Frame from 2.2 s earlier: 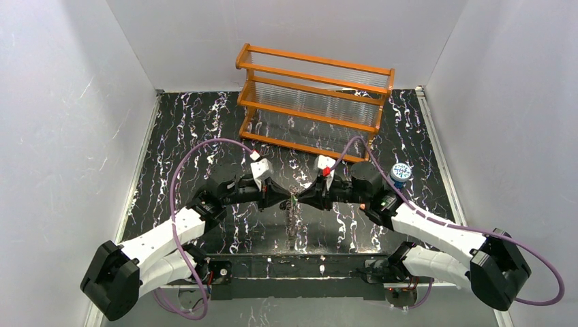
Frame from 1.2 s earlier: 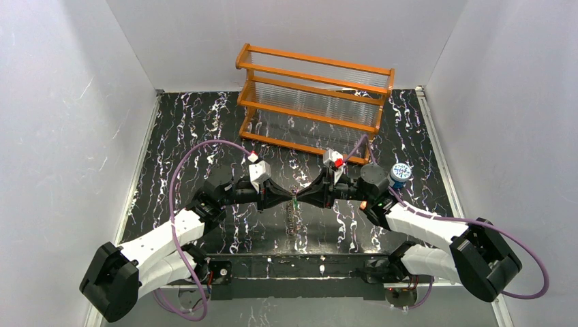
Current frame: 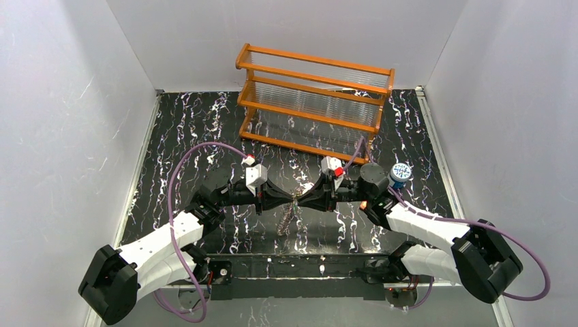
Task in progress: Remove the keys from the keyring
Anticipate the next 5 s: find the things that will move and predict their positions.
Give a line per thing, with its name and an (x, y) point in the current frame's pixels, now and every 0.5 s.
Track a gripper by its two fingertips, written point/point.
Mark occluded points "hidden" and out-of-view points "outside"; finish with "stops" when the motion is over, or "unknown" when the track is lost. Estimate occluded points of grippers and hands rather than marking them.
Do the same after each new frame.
large metal keyring with small loops: (288, 215) (291, 216) (292, 217) (295, 209) (299, 202) (299, 203) (299, 201) (299, 201) (298, 209) (298, 213) (299, 214)
green-headed key: (294, 202) hidden hidden hidden hidden (313, 193) (314, 204) (307, 203) (313, 210) hidden hidden
robot's left gripper: (293, 199)/(293, 199) (293, 200)/(293, 200) (294, 200)/(294, 200) (288, 189)/(290, 196) (282, 181)/(288, 193) (292, 190)/(301, 201) (288, 192)/(293, 197) (292, 196)/(293, 197) (285, 188)/(291, 197) (293, 189)/(298, 200) (298, 191)/(300, 197)
robot's right gripper: (298, 203)/(297, 200) (296, 204)/(295, 199) (295, 201)/(294, 201) (294, 189)/(294, 189) (299, 184)/(299, 184) (298, 185)/(298, 185) (302, 190)/(302, 190) (302, 196)/(302, 196) (305, 200)/(305, 200) stops

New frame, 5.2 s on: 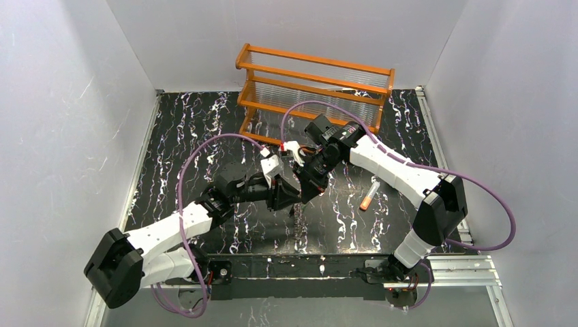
robot's left gripper: (300, 194)/(302, 198) (303, 202)/(303, 202) (298, 202)/(298, 202) (295, 198)/(295, 198) (293, 194)/(293, 194) (293, 194)/(293, 194) (294, 195)/(294, 195) (293, 190)/(293, 190) stops
robot's right gripper: (303, 202)/(303, 202) (304, 203)/(304, 203) (303, 200)/(304, 194) (303, 201)/(306, 194) (301, 198)/(303, 192) (300, 194)/(301, 190) (298, 189)/(298, 189) (301, 190)/(301, 190) (303, 192)/(305, 189) (299, 192)/(300, 187) (298, 192)/(298, 188)

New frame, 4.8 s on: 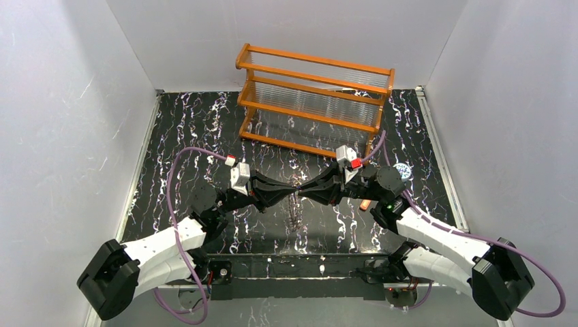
robot's left gripper: (295, 187)/(295, 187) (296, 189)/(296, 189) (296, 190)/(296, 190) (296, 191)/(296, 195) (296, 188)/(298, 195) (298, 191)/(299, 195) (300, 195)/(300, 196) (299, 197)/(299, 197) (300, 199)/(300, 199) (302, 193)/(302, 193) (302, 194)/(302, 194)
robot's right gripper: (299, 192)/(299, 187) (298, 192)/(298, 189) (297, 192)/(297, 192) (299, 192)/(299, 192) (301, 192)/(301, 192) (301, 196)/(301, 196) (301, 197)/(301, 197) (301, 197)/(301, 197) (302, 200)/(302, 200) (299, 199)/(299, 199) (302, 204)/(302, 200)

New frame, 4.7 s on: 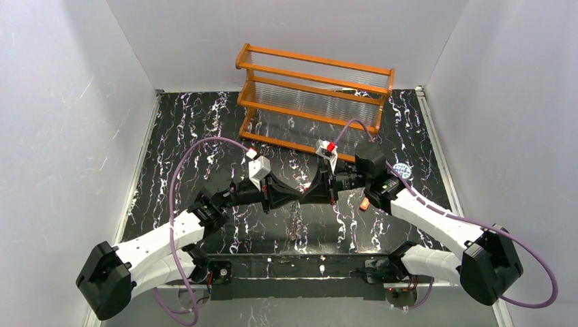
robot's left gripper: (301, 195)/(301, 195) (301, 193)/(301, 193) (301, 193)/(301, 193) (302, 193)/(302, 193) (297, 180)/(299, 187) (289, 180)/(294, 192) (293, 191)/(297, 202) (299, 197)/(301, 205) stops

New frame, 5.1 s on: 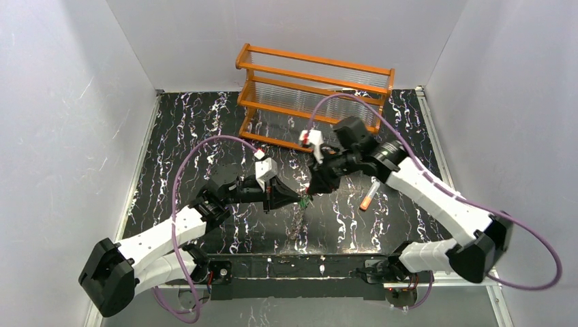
large metal keyring with small loops: (297, 217) (294, 218) (294, 216) (297, 215) (300, 216) (295, 216) (281, 205) (276, 205) (274, 203) (275, 198) (280, 207)
green-headed key: (304, 201) (300, 205) (300, 203) (301, 201) (299, 201) (299, 201) (288, 190) hidden hidden hidden hidden
robot's left gripper: (301, 198)/(301, 198) (298, 197)/(298, 197) (298, 196)/(298, 196) (298, 197)/(298, 197) (299, 198)/(299, 198) (298, 197)/(298, 197) (285, 189)/(285, 189) (275, 189)/(275, 189) (271, 188)/(271, 188) (270, 187)/(270, 187) (275, 192)/(275, 192)
robot's right gripper: (306, 194)/(308, 190) (307, 198)/(309, 190) (303, 198)/(304, 193) (303, 199)/(303, 194) (302, 197)/(302, 197) (302, 199)/(302, 199) (319, 181)/(319, 181) (332, 175)/(332, 175) (328, 177)/(328, 177) (318, 181)/(323, 179) (307, 178)/(317, 171)

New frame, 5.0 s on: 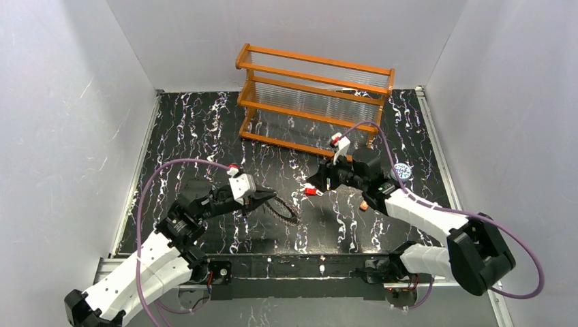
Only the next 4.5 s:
large metal keyring with small loops: (281, 208) (290, 221) (286, 222) (287, 219) (286, 219) (285, 220) (290, 221) (293, 224) (288, 225) (287, 223)
robot's left gripper: (276, 193)/(276, 193) (288, 204)/(288, 204) (289, 207)/(289, 207) (287, 204)/(287, 204) (286, 204)/(286, 204) (288, 205)/(288, 205) (288, 207)/(288, 207) (288, 210)/(288, 210) (288, 210)/(288, 210) (283, 200)/(283, 200)
robot's right gripper: (306, 179)/(317, 172) (300, 209)/(307, 196) (291, 211)/(298, 195) (294, 205)/(299, 197) (295, 210)/(301, 199) (293, 212)/(300, 199) (293, 209)/(297, 199) (286, 212)/(289, 198) (283, 209)/(284, 203) (294, 202)/(294, 202)

